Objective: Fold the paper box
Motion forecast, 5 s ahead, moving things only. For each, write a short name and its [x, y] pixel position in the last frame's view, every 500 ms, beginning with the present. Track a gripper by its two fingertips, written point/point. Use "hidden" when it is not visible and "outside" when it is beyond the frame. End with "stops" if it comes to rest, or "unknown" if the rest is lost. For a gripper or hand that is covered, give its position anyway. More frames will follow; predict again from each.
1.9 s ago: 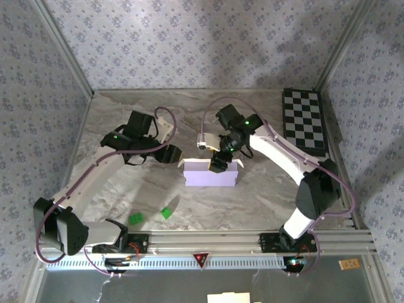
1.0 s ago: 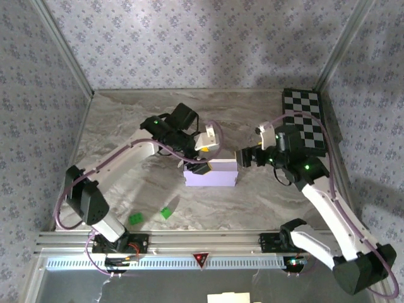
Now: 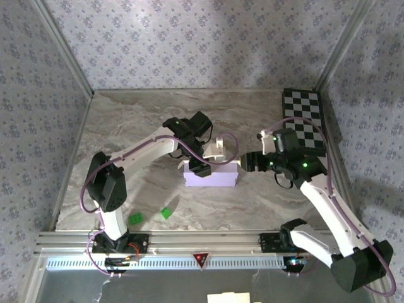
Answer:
robot's left gripper: [207, 164]/[208, 174] [207, 164]/[208, 173] [207, 164]/[208, 173] [207, 164]/[208, 173] [206, 164]/[207, 173] [205, 163]/[207, 172] [205, 156]/[208, 167] [172, 145]/[183, 151] [168, 157]/[178, 159] [178, 159]/[181, 160] [180, 159]/[181, 159]
robot's right gripper: [242, 160]/[258, 158] [242, 164]/[253, 160] [240, 163]/[244, 161] [240, 162]/[240, 162] [237, 162]/[238, 162] stops

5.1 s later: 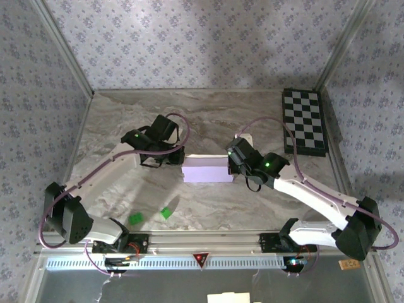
robot's left gripper: [180, 159]/[181, 159] [182, 158]/[183, 158] [182, 158]/[182, 158] [181, 158]/[181, 158] [180, 157]/[180, 157] [170, 155]/[178, 155] [171, 153]/[181, 152] [173, 158]/[181, 157] [174, 159]/[181, 158] [174, 159]/[180, 158] [172, 162]/[180, 161]

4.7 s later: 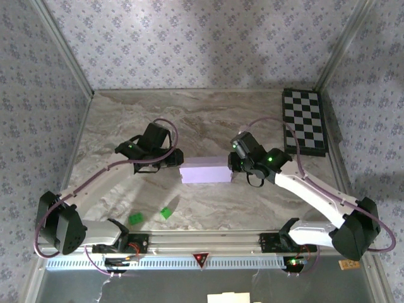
robot's left gripper: [174, 160]/[180, 159] [171, 164]/[179, 163] [175, 166]/[180, 166] [176, 165]/[181, 165] [174, 165]/[181, 164] [176, 162]/[188, 159] [179, 167]/[187, 166] [178, 165]/[186, 165] [176, 161]/[189, 159] [180, 161]/[192, 158] [177, 155]/[190, 152]
robot's right gripper: [232, 161]/[238, 161] [234, 162]/[239, 162] [234, 162]/[238, 163] [233, 162]/[236, 162] [234, 161]/[238, 162] [230, 157]/[240, 159] [229, 159]/[236, 160] [229, 158]/[235, 160] [226, 156]/[236, 158] [224, 155]/[234, 158] [221, 148]/[230, 151]

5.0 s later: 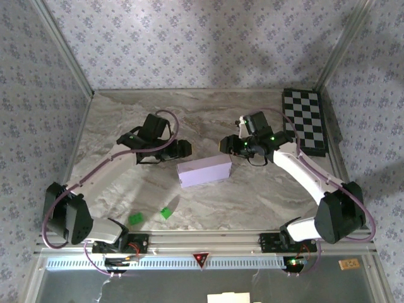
lavender paper box: [205, 170] [205, 171] [203, 163] [201, 140] [199, 139] [195, 152] [180, 147] [166, 142] [147, 135] [127, 128] [125, 128]
robot's left gripper: [177, 155]/[190, 152] [173, 171]/[187, 167] [175, 164]/[189, 159] [173, 125]/[188, 120] [175, 142]/[188, 138] [169, 158]/[183, 154] [172, 158]/[182, 154] [148, 151]/[158, 145] [116, 138]/[125, 132] [101, 127]/[110, 120] [101, 130]/[112, 121]
robot's right gripper: [221, 148]/[230, 151] [221, 151]/[232, 153] [218, 150]/[228, 153] [216, 121]/[226, 124] [213, 125]/[224, 128] [215, 142]/[225, 145] [212, 150]/[221, 152] [188, 142]/[195, 144] [156, 127]/[161, 129] [142, 126]/[147, 128] [141, 131]/[150, 133]

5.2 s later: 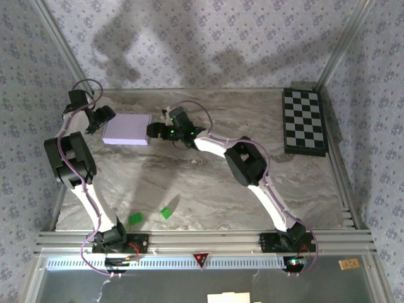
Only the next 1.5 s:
robot's left gripper: [98, 127]/[111, 116] [113, 134]/[132, 125] [113, 154]/[134, 150] [116, 144]/[137, 142]
robot's right gripper: [148, 131]/[158, 132] [197, 126]/[215, 126] [261, 145]/[283, 147] [271, 146]/[292, 148]

